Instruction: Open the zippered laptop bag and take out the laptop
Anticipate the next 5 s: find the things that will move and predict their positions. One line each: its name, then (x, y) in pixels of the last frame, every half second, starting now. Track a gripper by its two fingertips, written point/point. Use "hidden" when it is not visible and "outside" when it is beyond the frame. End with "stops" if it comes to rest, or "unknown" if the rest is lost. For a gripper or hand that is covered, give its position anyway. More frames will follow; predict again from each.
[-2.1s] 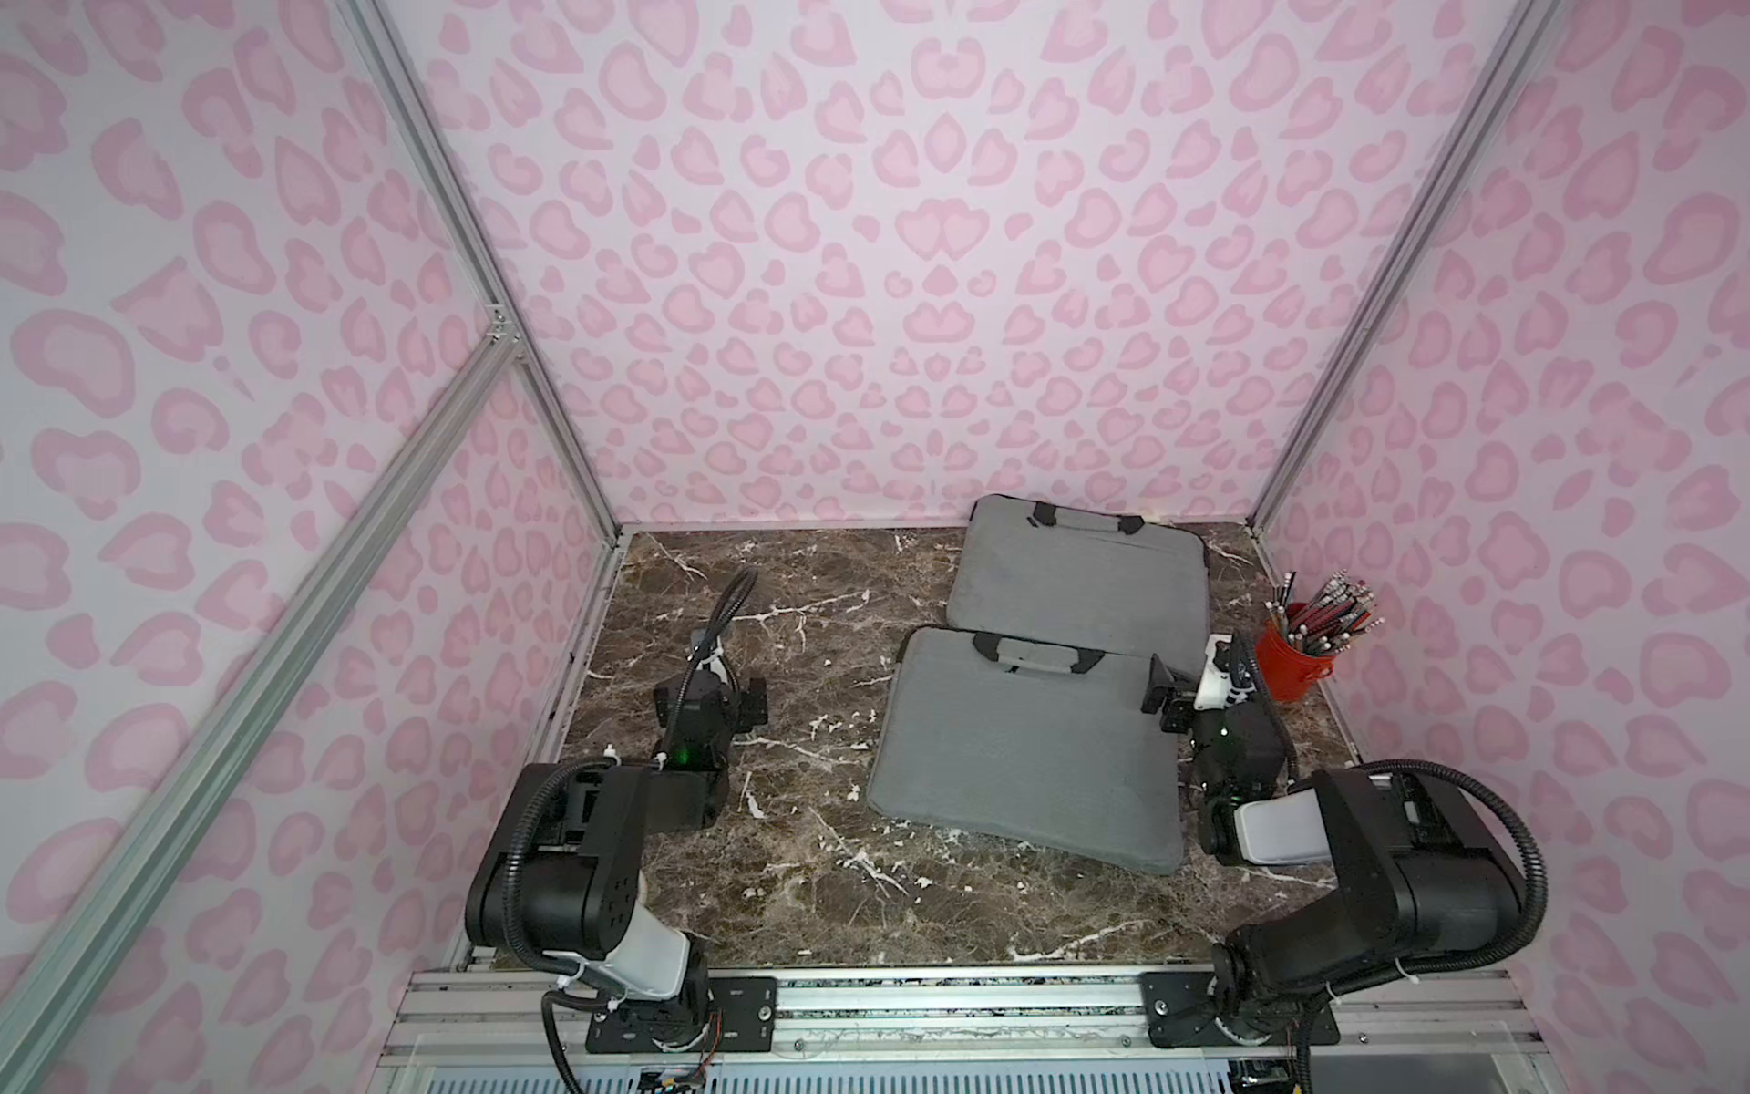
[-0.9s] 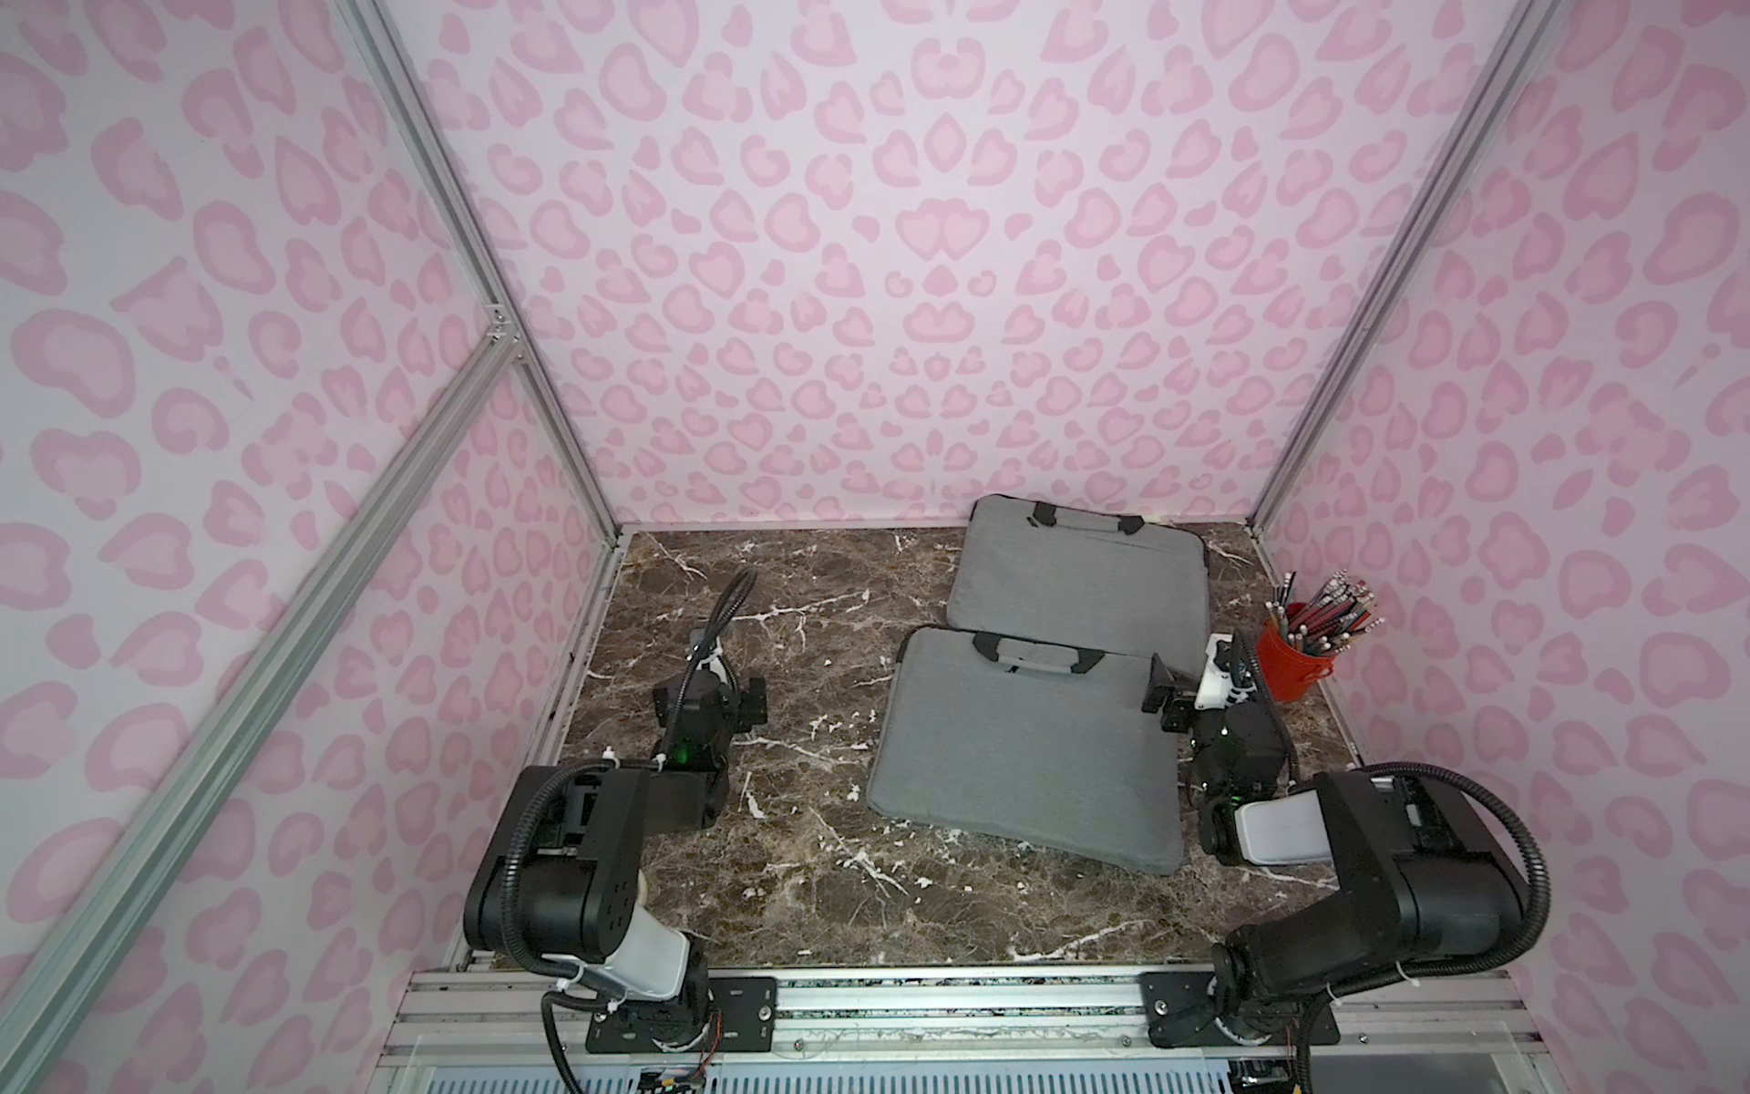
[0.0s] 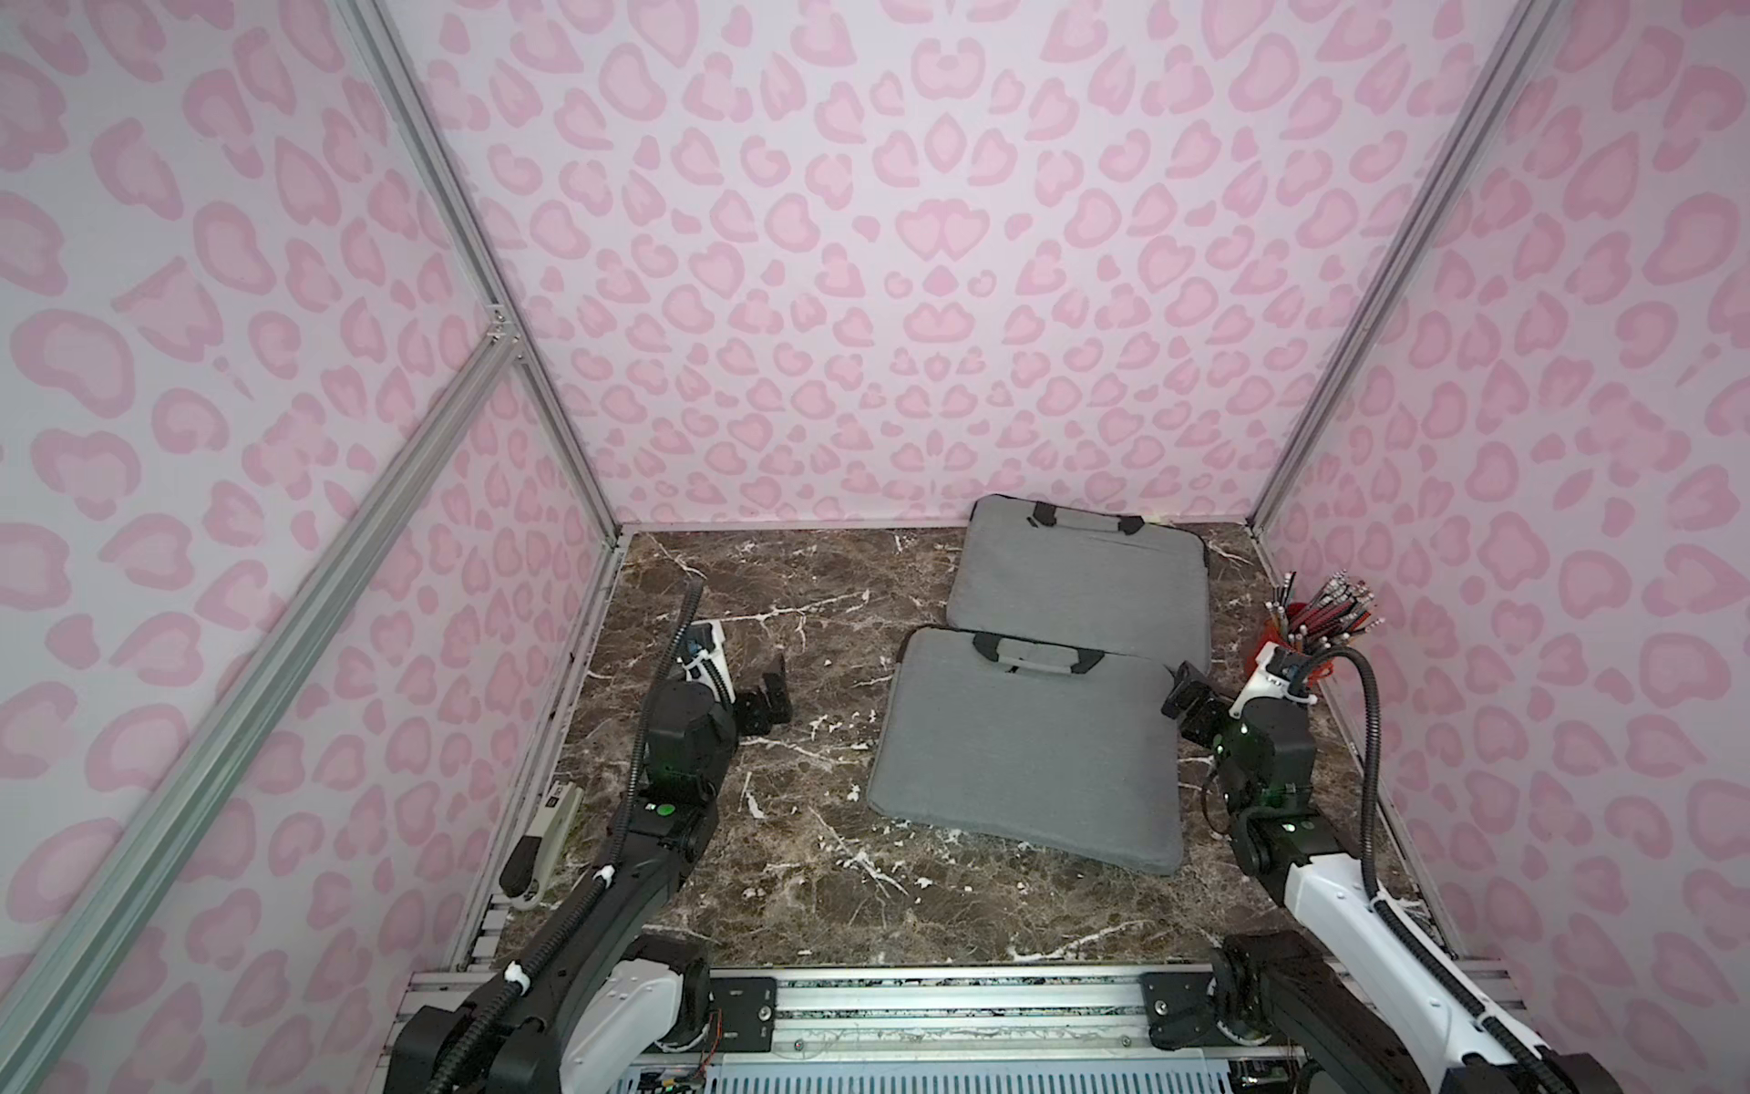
grey zippered laptop bag: (1031, 744) (1029, 744) (1020, 744) (974, 742) (946, 738) (925, 732) (885, 718) (880, 714) (878, 714) (861, 712) (838, 707)
robot's left gripper: (711, 664)/(781, 658) (806, 709)/(871, 719) (824, 729)/(890, 742) (810, 753)/(851, 757) (803, 820)/(812, 820) (804, 819)/(805, 819) (783, 747)/(784, 746) (751, 731)/(791, 722) (761, 781)/(821, 764) (774, 777)/(833, 759) (737, 739)/(793, 720)
robot's right gripper: (1185, 666)/(1253, 696) (1158, 725)/(1221, 764) (1093, 747)/(1158, 776) (1032, 762)/(1093, 788) (1005, 764)/(1067, 787) (987, 782)/(1044, 796) (910, 826)/(959, 817) (973, 720)/(1020, 719) (1004, 701)/(1045, 703) (962, 744)/(1001, 741) (902, 784)/(941, 776)

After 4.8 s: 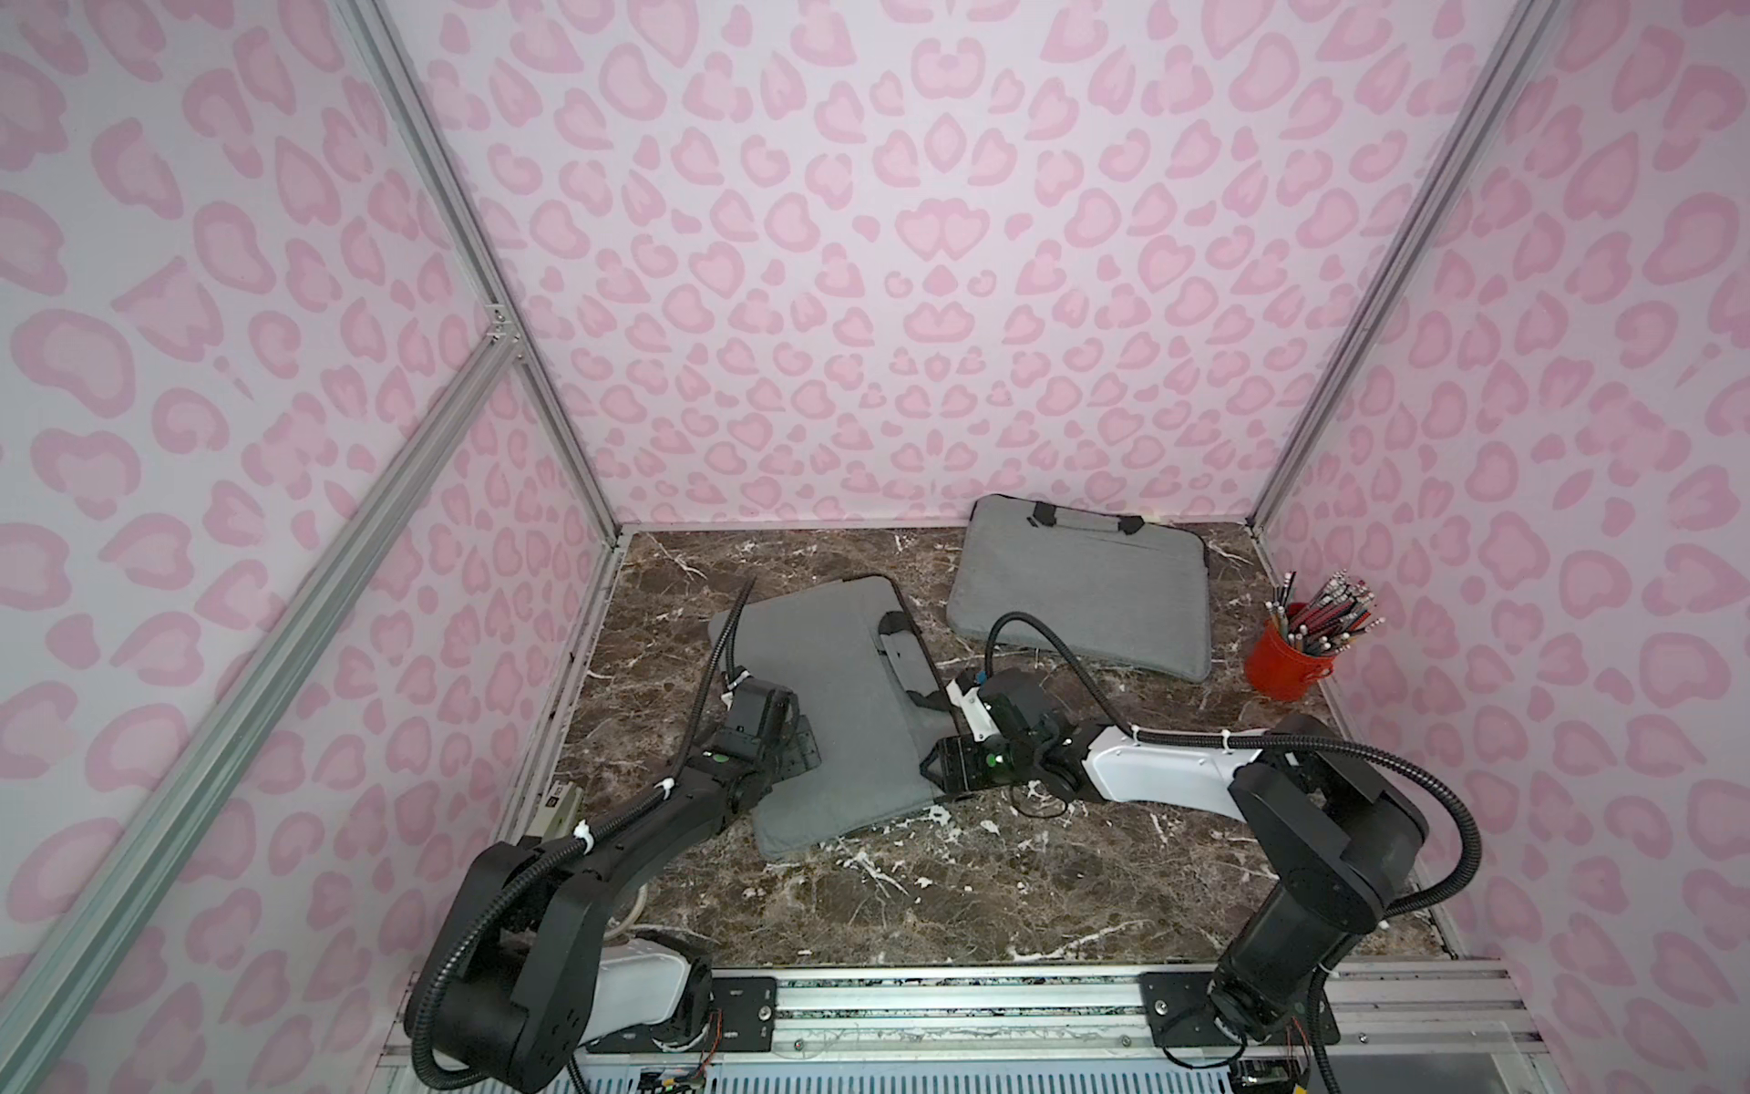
robot's left gripper: (747, 759)/(806, 739) (739, 734)/(794, 716) (759, 783)/(809, 770) (784, 807)/(818, 800) (806, 835)/(824, 832) (809, 817)/(827, 814) (807, 805)/(825, 803) (803, 807)/(821, 804) (761, 810)/(806, 794) (723, 838)/(772, 795) (726, 834)/(764, 795)
robot's right gripper: (920, 771)/(958, 765) (918, 810)/(958, 797) (908, 828)/(946, 808) (912, 848)/(943, 830) (917, 798)/(937, 790) (915, 794)/(938, 783) (910, 809)/(932, 799) (906, 803)/(922, 795) stops

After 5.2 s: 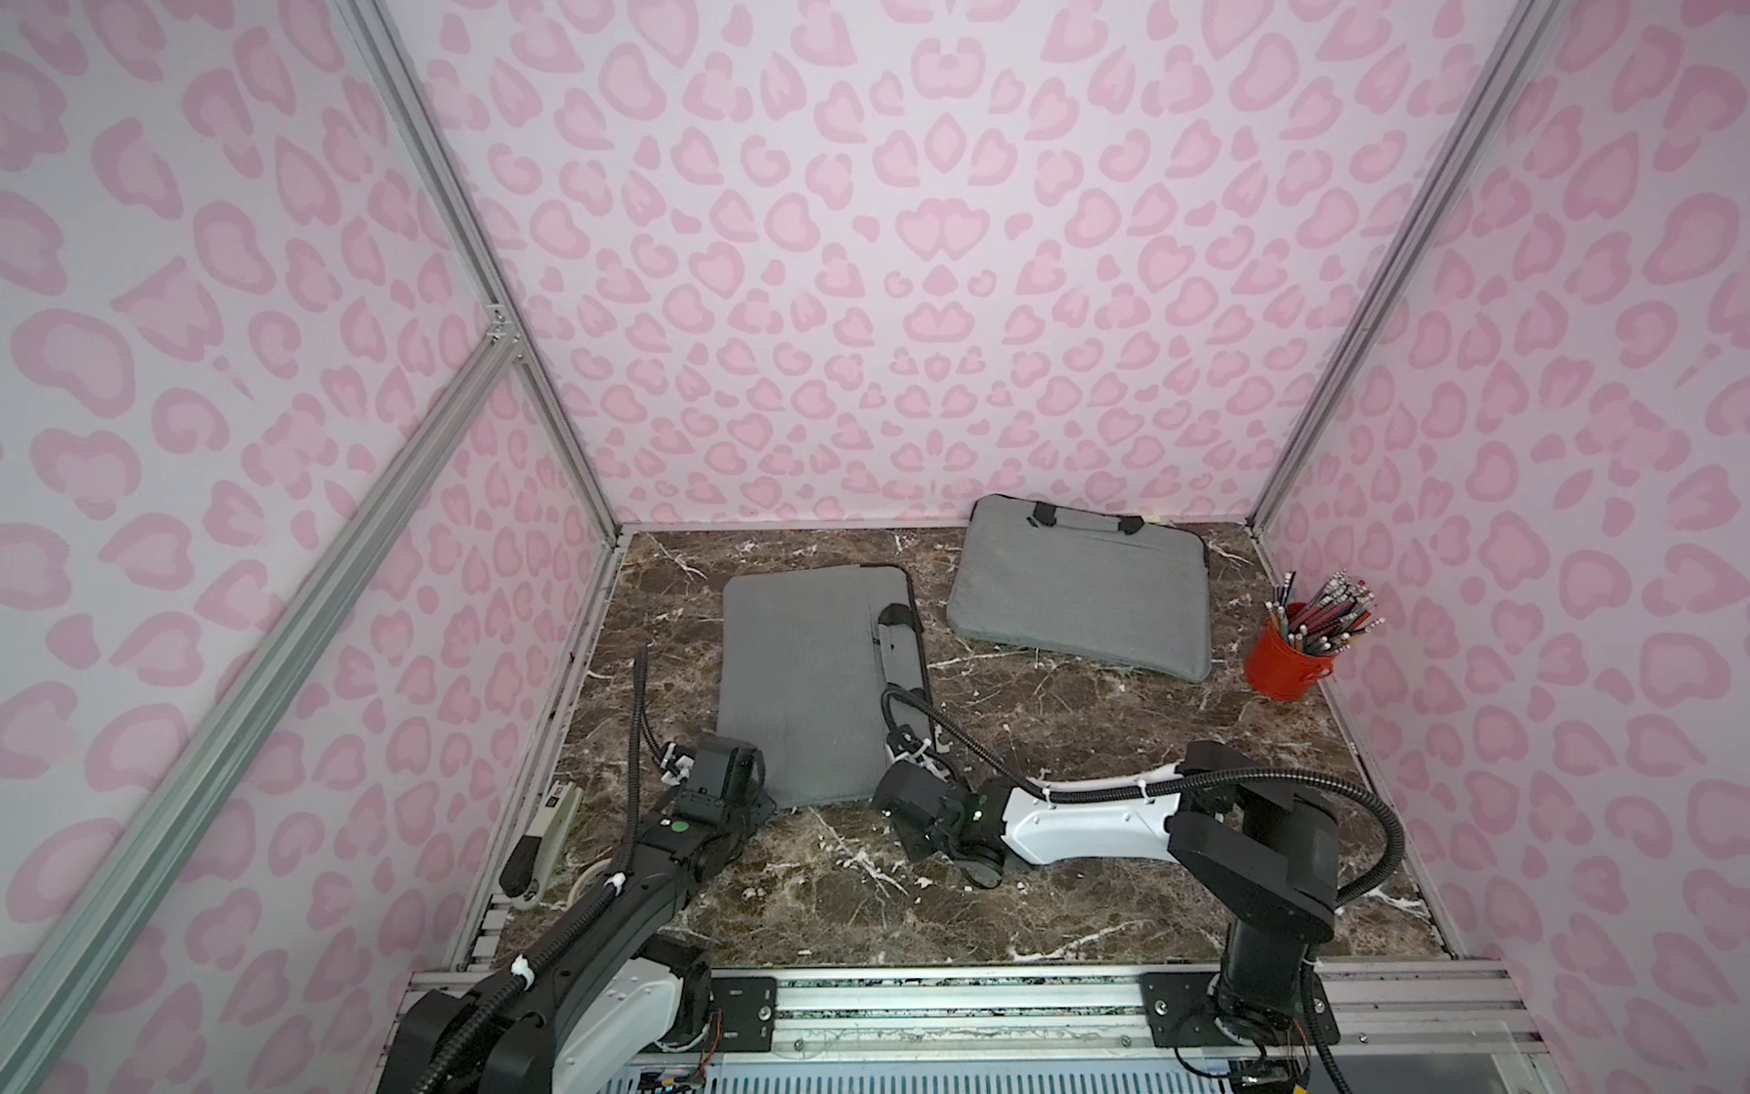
grey zippered laptop bag: (823, 681) (826, 684) (818, 684) (818, 679) (818, 678) (818, 678) (818, 679) (819, 682) (809, 685) (789, 686) (785, 685)
robot's left gripper: (732, 819)/(755, 796) (730, 796)/(732, 794) (720, 798)/(722, 796) (689, 805)/(731, 763) (757, 817)/(797, 780) (815, 805)/(857, 774) (841, 802)/(870, 778) (838, 794)/(841, 792) (816, 794)/(818, 792) (795, 794)/(797, 792) (795, 791)/(798, 789)
robot's right gripper: (915, 809)/(917, 808) (924, 809)/(926, 808) (935, 797)/(936, 796) (938, 783)/(940, 782) (927, 792)/(928, 791) (924, 795)/(926, 794) (924, 798)/(925, 797) (920, 802)/(922, 801) (916, 792)/(918, 791) (902, 779)/(904, 778) (903, 773)/(904, 772)

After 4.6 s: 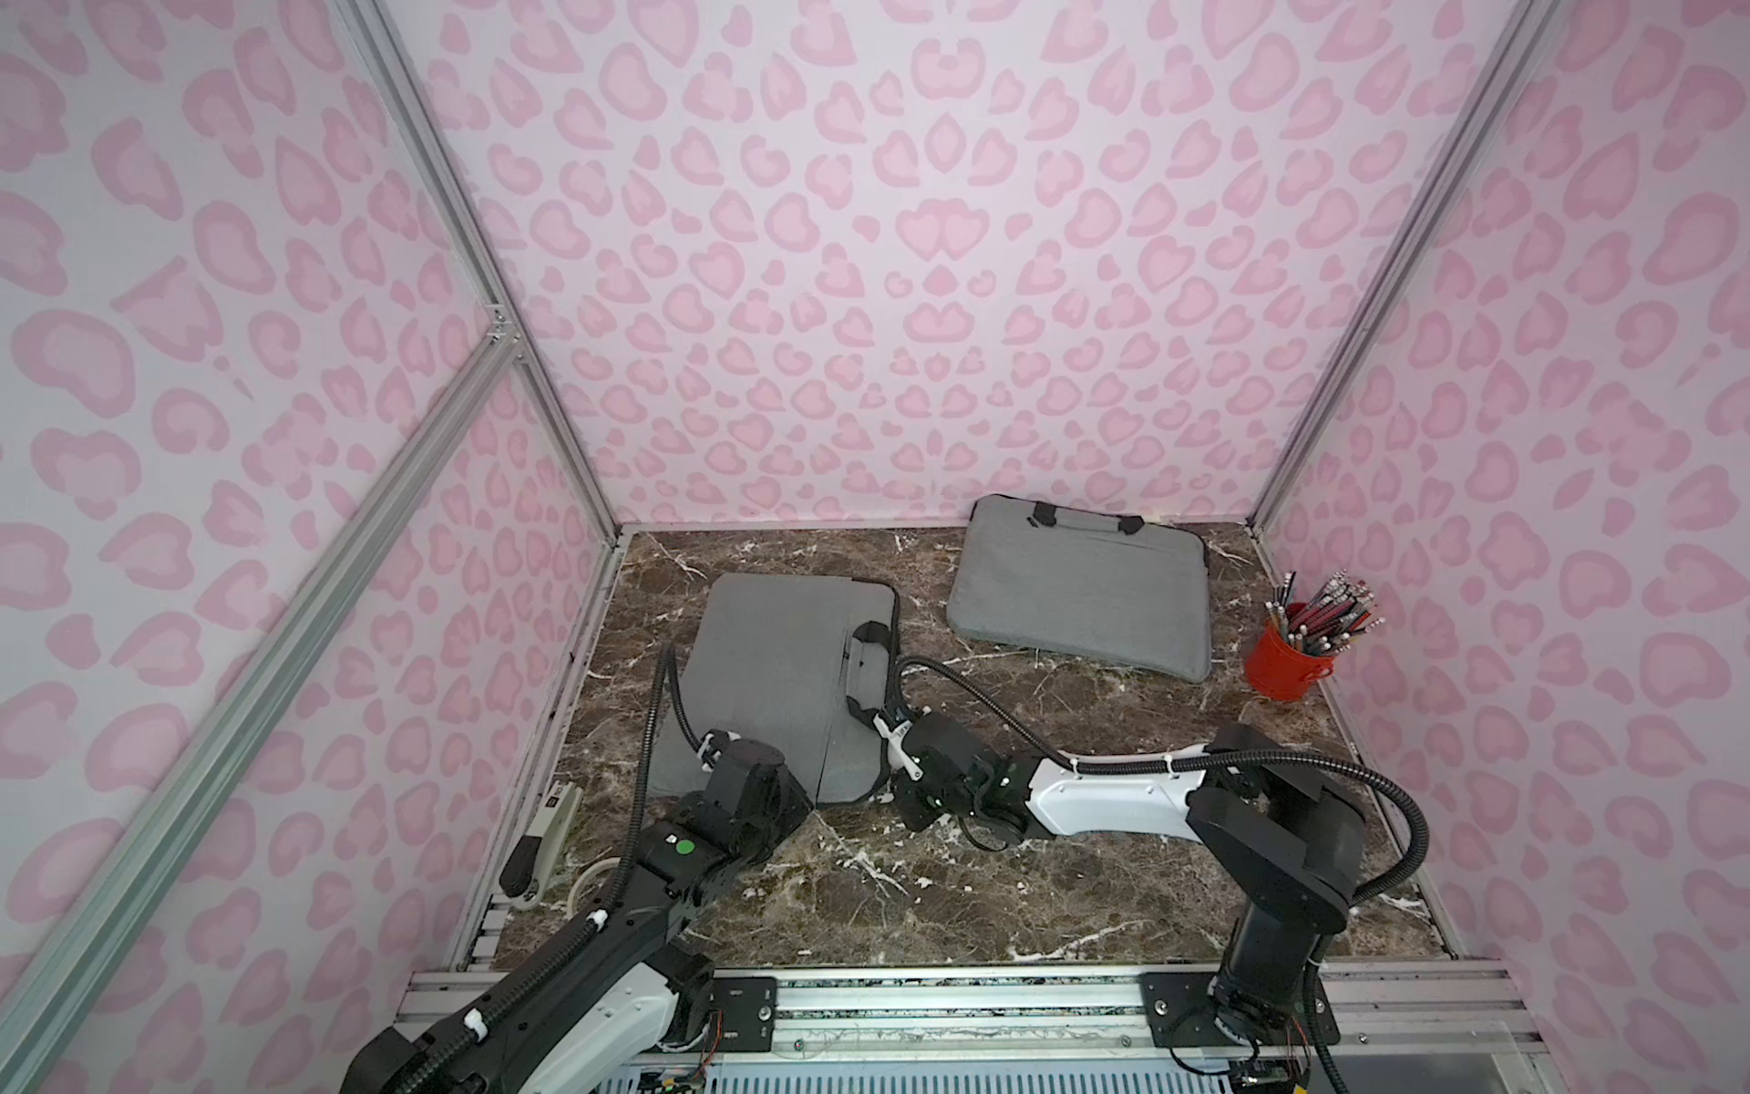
grey zippered laptop bag: (785, 686) (785, 685) (785, 684) (785, 703) (789, 718) (798, 722) stops
robot's left gripper: (793, 795)/(795, 793) (795, 790)/(797, 788) (796, 794)/(799, 792) (782, 803)/(784, 801) (737, 836)/(740, 834) (717, 822)/(719, 820) (691, 783)/(732, 757) (775, 784)/(811, 773) (795, 797)/(831, 791) (805, 800)/(808, 800) (781, 795)/(783, 795)
robot's right gripper: (901, 780)/(902, 779) (902, 768)/(903, 767) (907, 746)/(909, 745) (918, 715)/(919, 714) (947, 708)/(948, 707) (969, 725)/(970, 724) (966, 745)/(968, 744) stops

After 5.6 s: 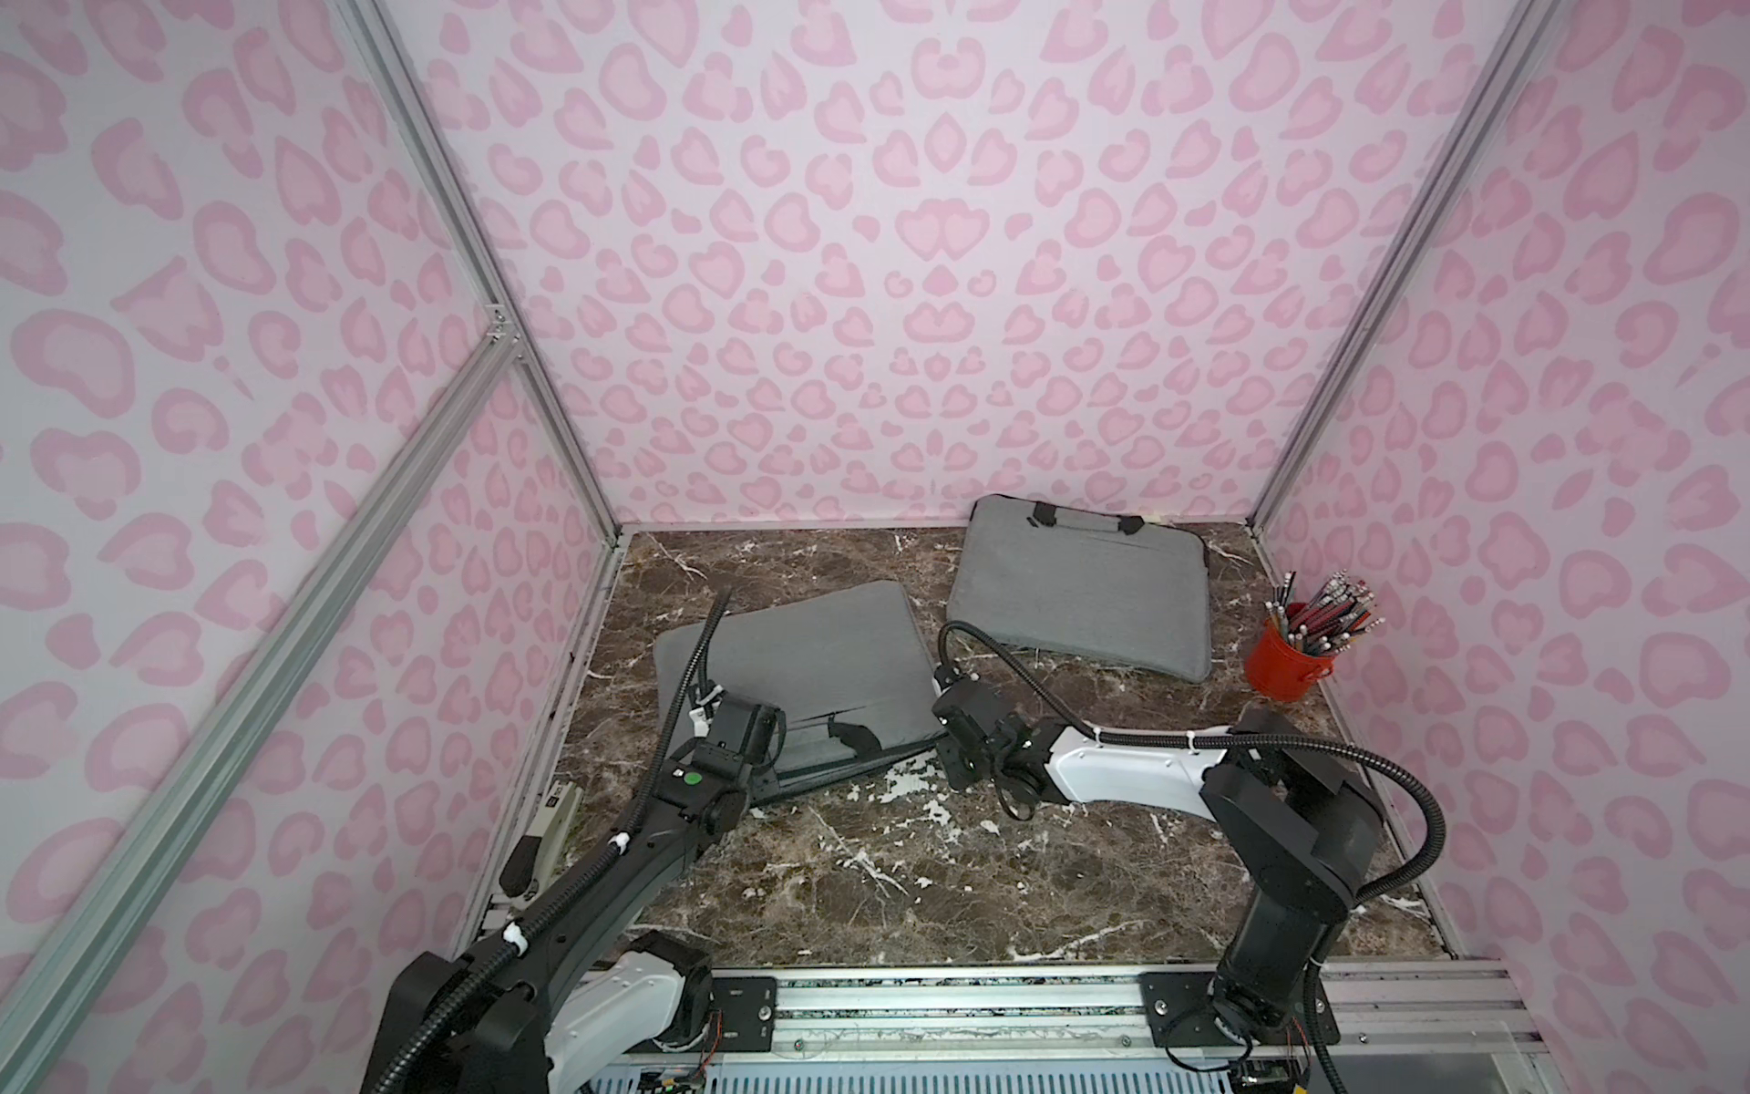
robot's left gripper: (733, 768)/(735, 767) (745, 757)/(777, 745) (812, 768)/(853, 763) (829, 758)/(872, 757) (843, 759)/(846, 759) (847, 748)/(850, 748) (850, 739)/(852, 740) (859, 741)/(862, 741) (857, 757)/(887, 763) (895, 758)/(933, 778) (894, 757)/(927, 777)
robot's right gripper: (956, 741)/(958, 740) (939, 759)/(940, 758) (935, 762)/(937, 761) (931, 766)/(933, 765) (941, 758)/(943, 757) (949, 747)/(951, 746) (948, 738)/(949, 737) (954, 723)/(955, 722) (961, 740)/(962, 740) stops

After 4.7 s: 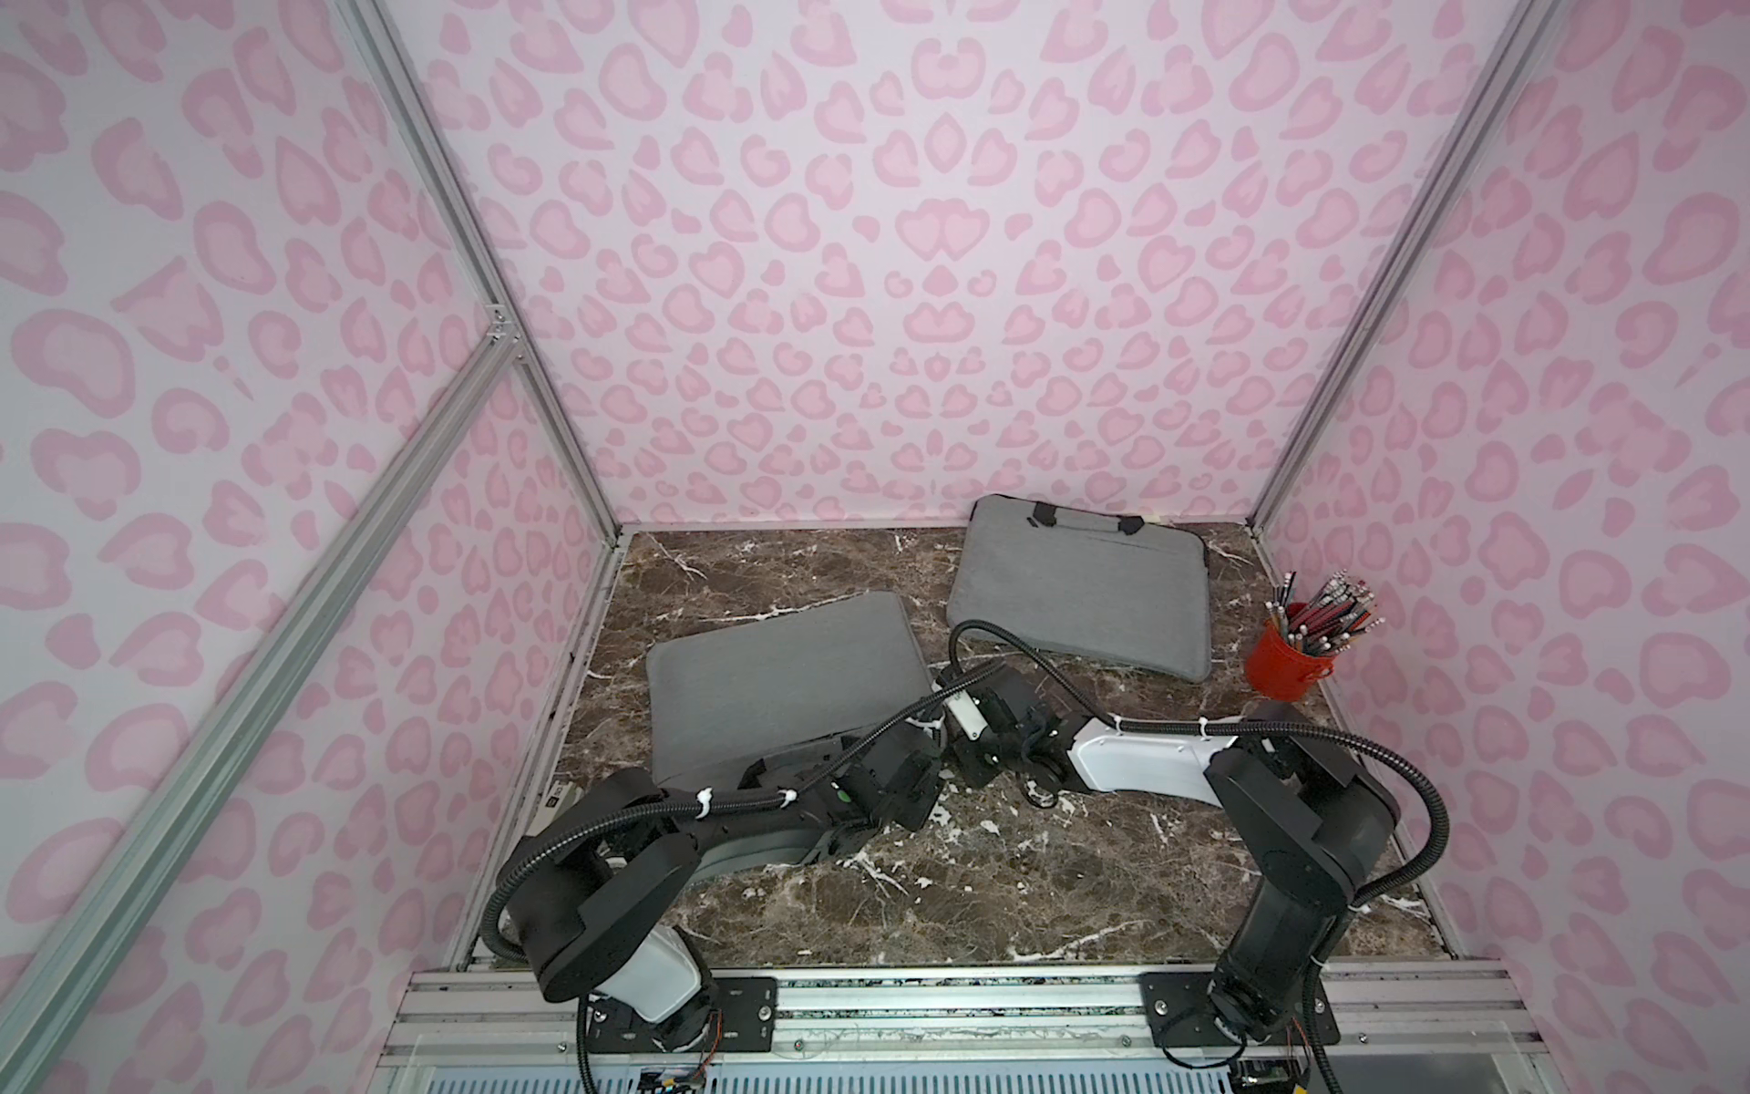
robot's left gripper: (896, 759)/(933, 782) (899, 757)/(911, 764) (901, 768)/(903, 769) (903, 772)/(905, 773) (885, 737)/(929, 759) (805, 714)/(864, 733) (788, 729)/(846, 742) (802, 739)/(834, 744) (826, 713)/(828, 713) (828, 661)/(831, 661) (822, 644)/(825, 644)
robot's right gripper: (954, 747)/(956, 746) (952, 747)/(953, 746) (957, 743)/(958, 742) (957, 725)/(958, 724) (965, 683)/(966, 682) (982, 660)/(1005, 648) (992, 677)/(1026, 670) (958, 715)/(1020, 710) (946, 731)/(1002, 738) (930, 723)/(957, 734) (893, 702)/(912, 713)

